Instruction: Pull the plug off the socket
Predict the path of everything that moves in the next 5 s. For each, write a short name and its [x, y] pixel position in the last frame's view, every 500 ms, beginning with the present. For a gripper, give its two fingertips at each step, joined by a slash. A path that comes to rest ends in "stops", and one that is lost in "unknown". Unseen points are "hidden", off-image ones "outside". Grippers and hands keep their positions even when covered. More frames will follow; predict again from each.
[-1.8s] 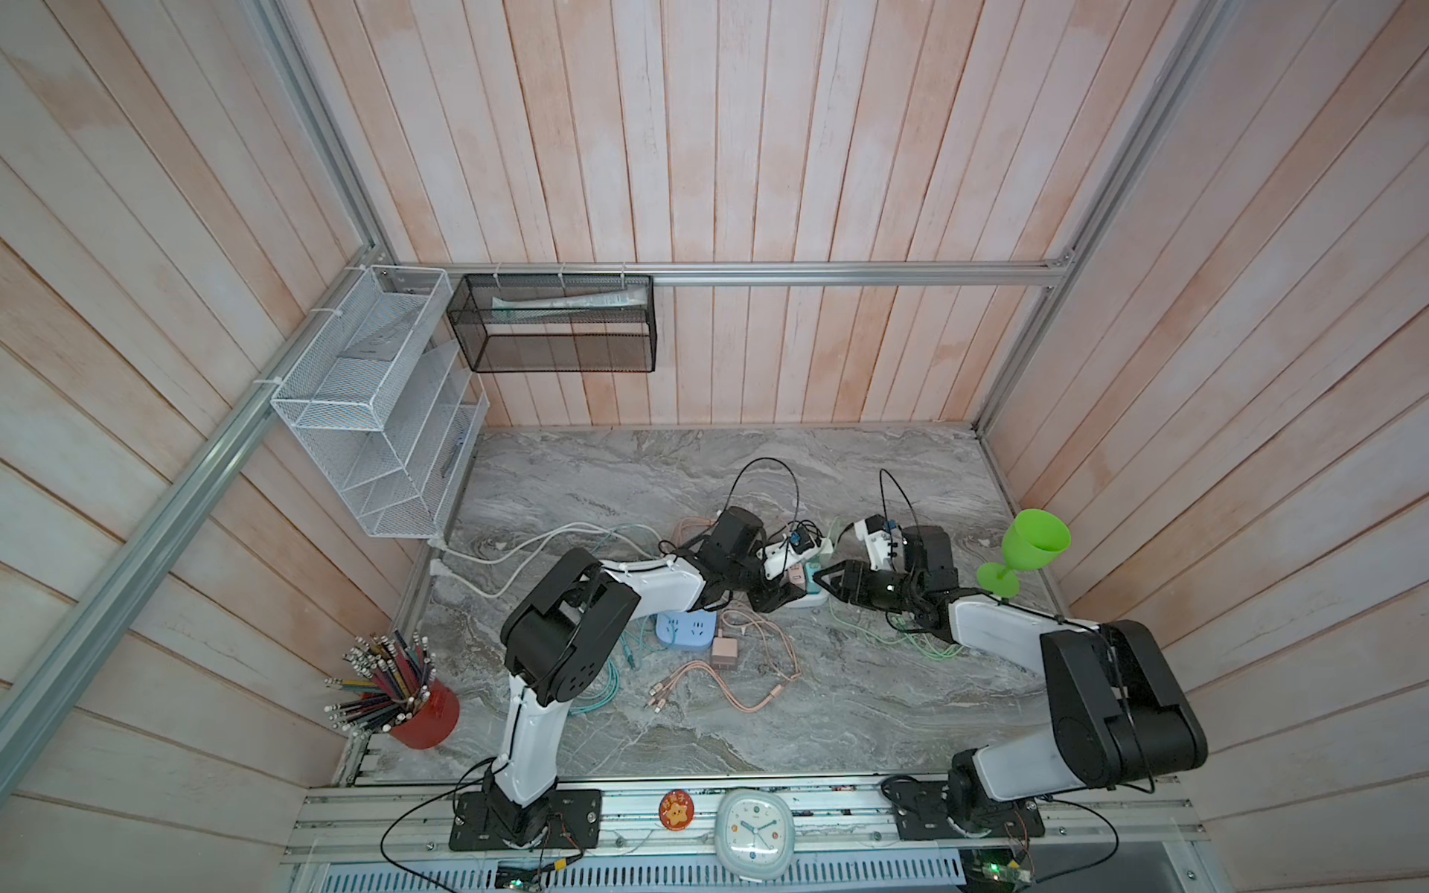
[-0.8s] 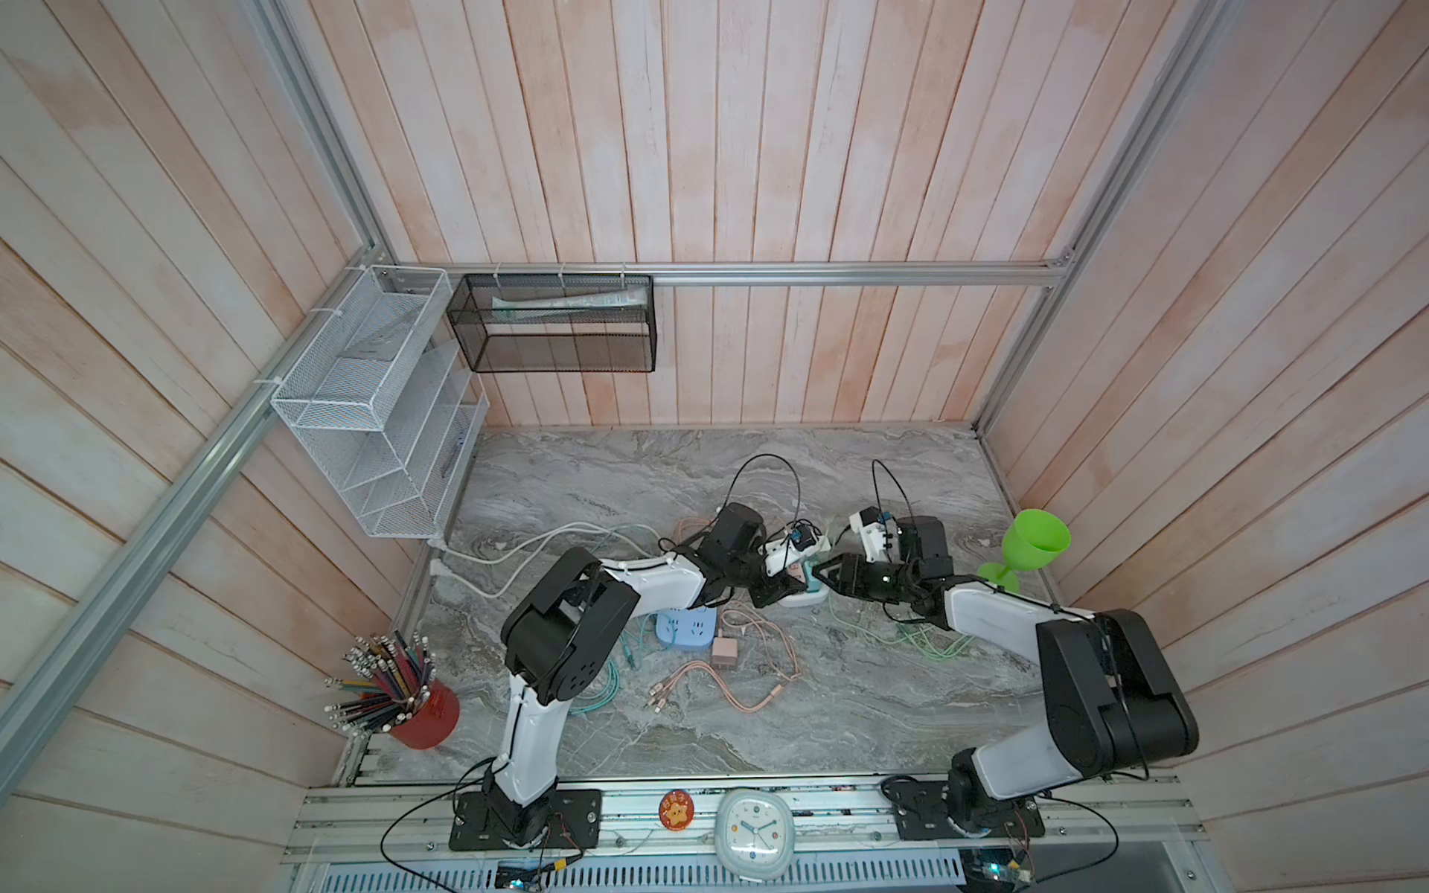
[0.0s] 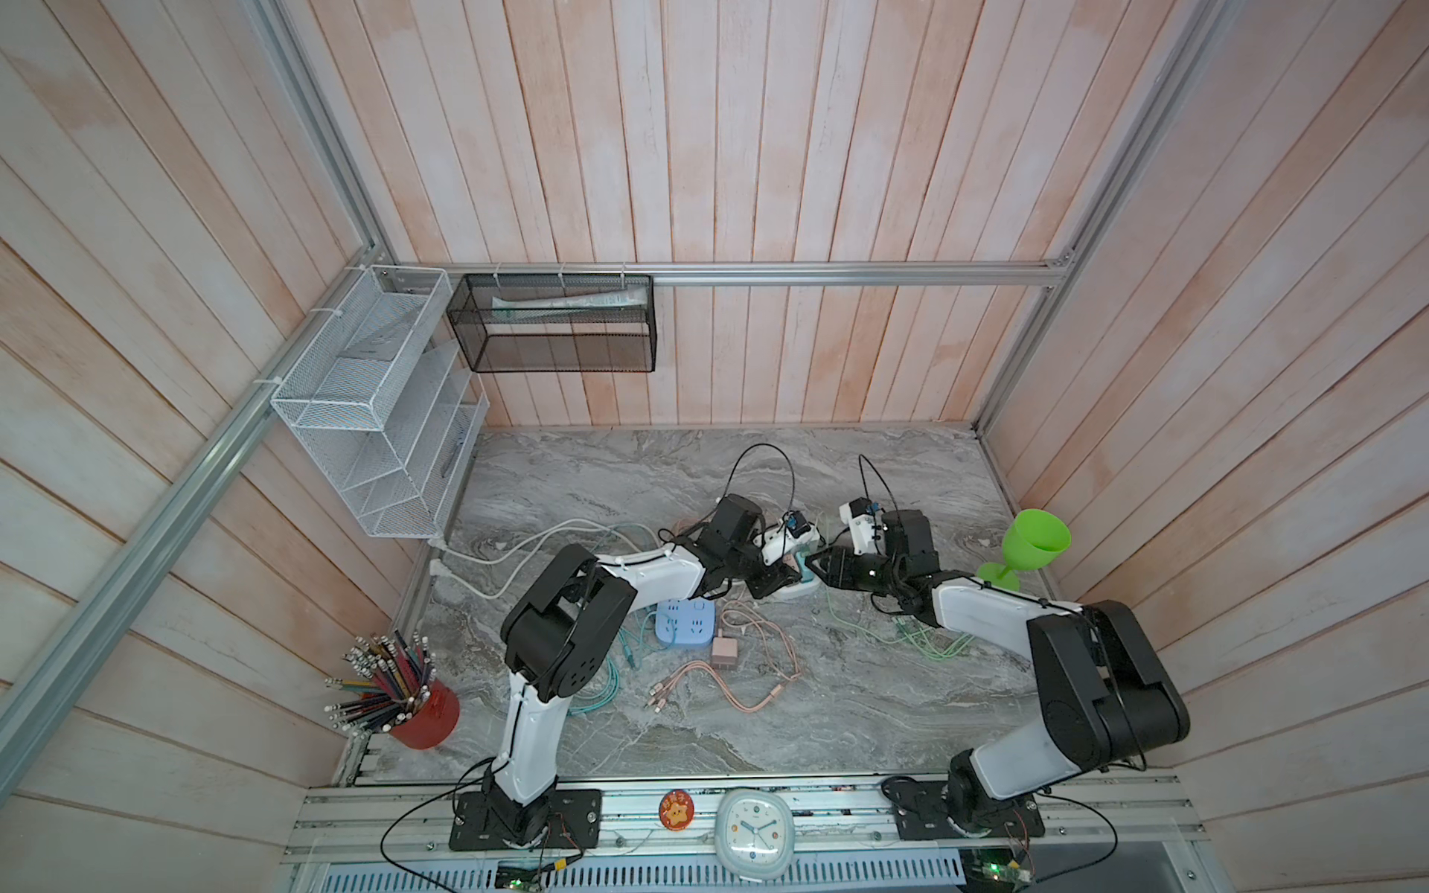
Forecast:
left gripper: [793, 567]/[797, 580] [792, 566]/[797, 579] [790, 564]/[796, 577] [788, 562]/[795, 575] [787, 559]/[794, 572] [786, 556]/[793, 570] [786, 557]/[793, 570] [786, 555]/[791, 568] [786, 551]/[790, 565] [785, 545]/[790, 558] [784, 537]/[788, 551]

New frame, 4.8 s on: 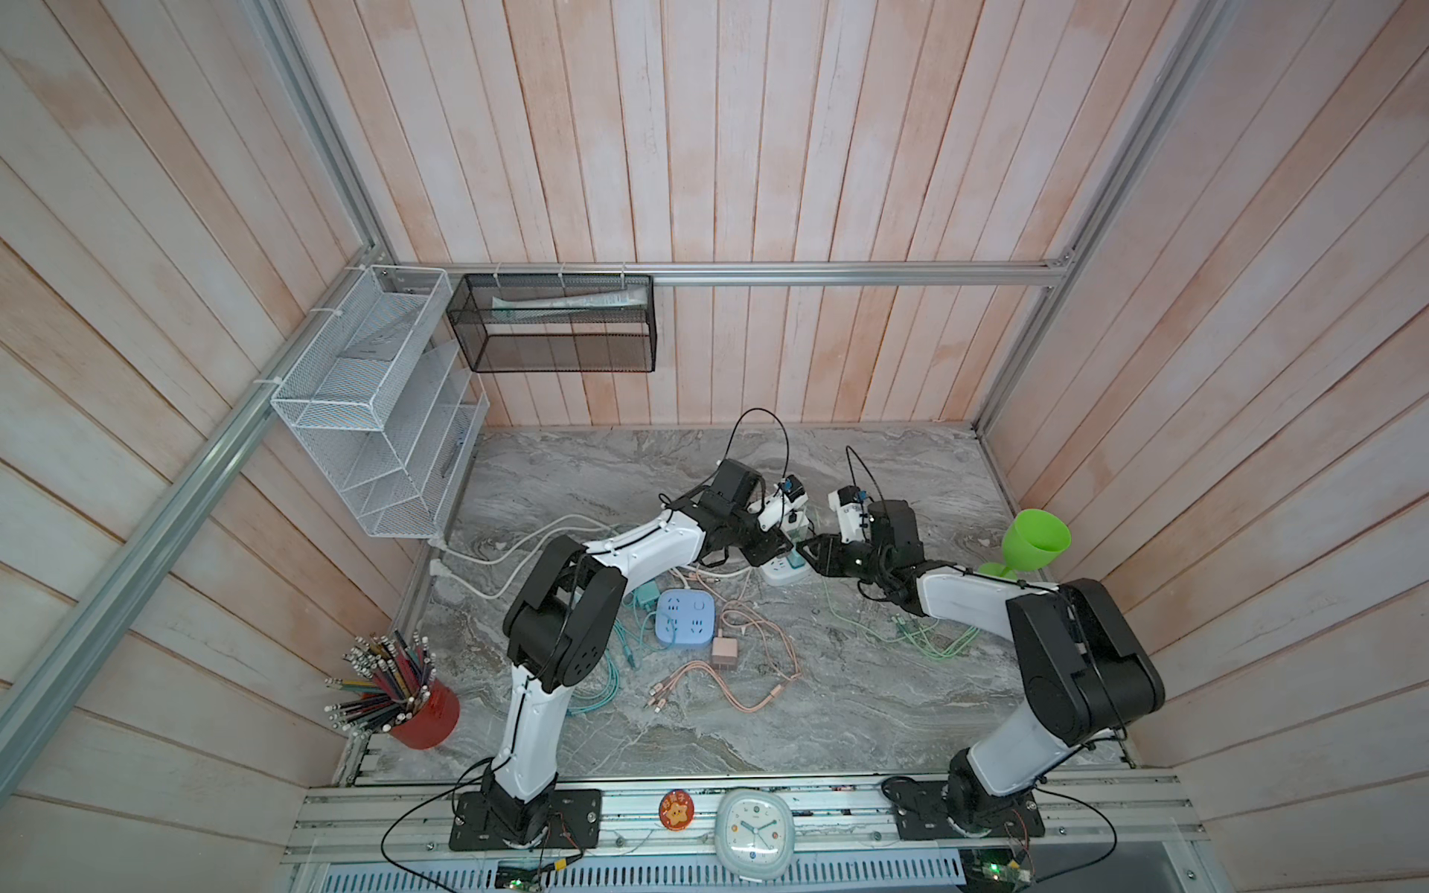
left gripper: [784, 538]/[788, 551] [783, 535]/[787, 549] [766, 524]/[766, 539] [746, 519]/[740, 536] [745, 518]/[739, 536] [750, 519]/[741, 541] [755, 521]/[740, 552] [752, 520]/[738, 553] [759, 536]/[744, 567] [767, 552]/[750, 582] [773, 560]/[755, 589]
right gripper: [797, 545]/[811, 569] [795, 552]/[808, 574] [793, 557]/[806, 580] [796, 564]/[808, 586] stops

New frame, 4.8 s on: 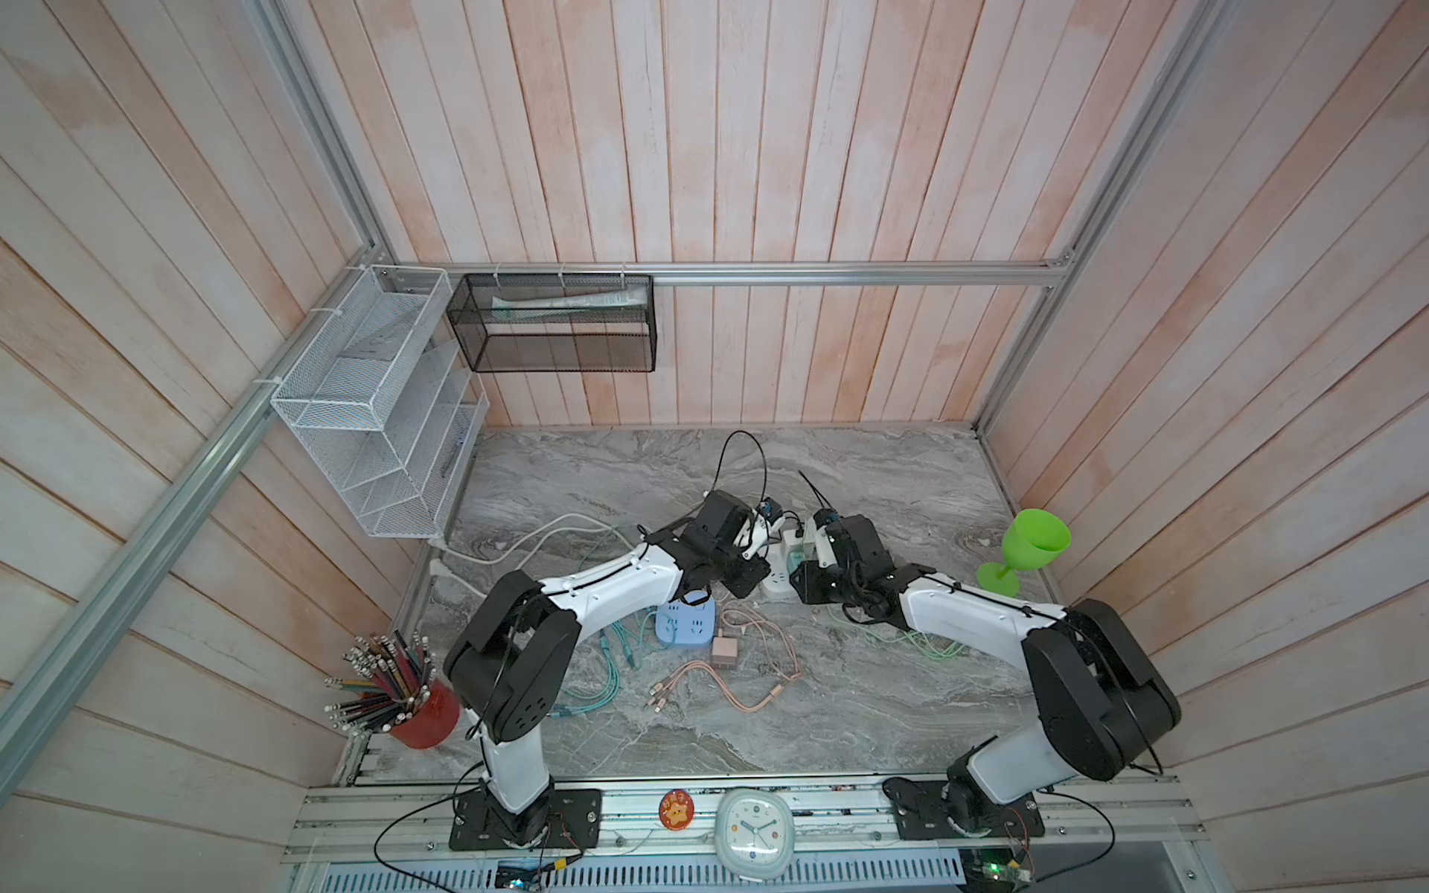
left gripper: [770, 560]/[753, 589] [779, 558]/[759, 589] [778, 558]/[758, 589] [777, 555]/[757, 588] [778, 550]/[760, 583] [782, 546]/[763, 578] [785, 545]/[765, 576] stops

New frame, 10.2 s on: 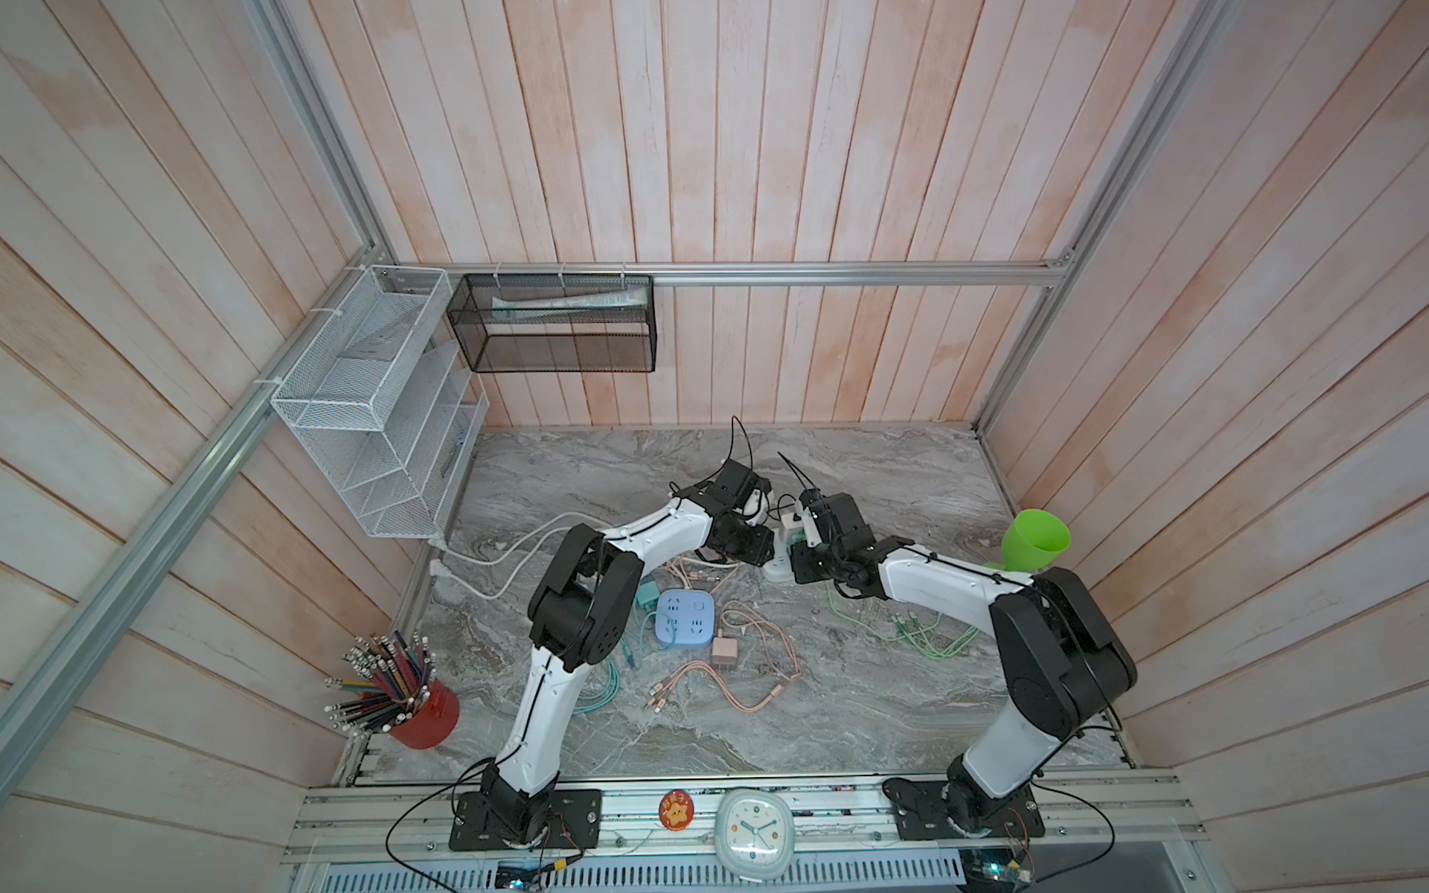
teal charger plug: [799, 551] hidden hidden hidden hidden hidden hidden [862, 577] [859, 578] [855, 580] hidden
right gripper: [790, 549]/[799, 574] [788, 550]/[797, 573] [788, 551]/[796, 571] [794, 550]/[801, 570] [791, 550]/[799, 570] [803, 551]/[810, 571] [833, 563]/[840, 582] [855, 575]/[862, 595] [861, 568]/[866, 594] [856, 558]/[859, 588] [826, 556]/[833, 585]

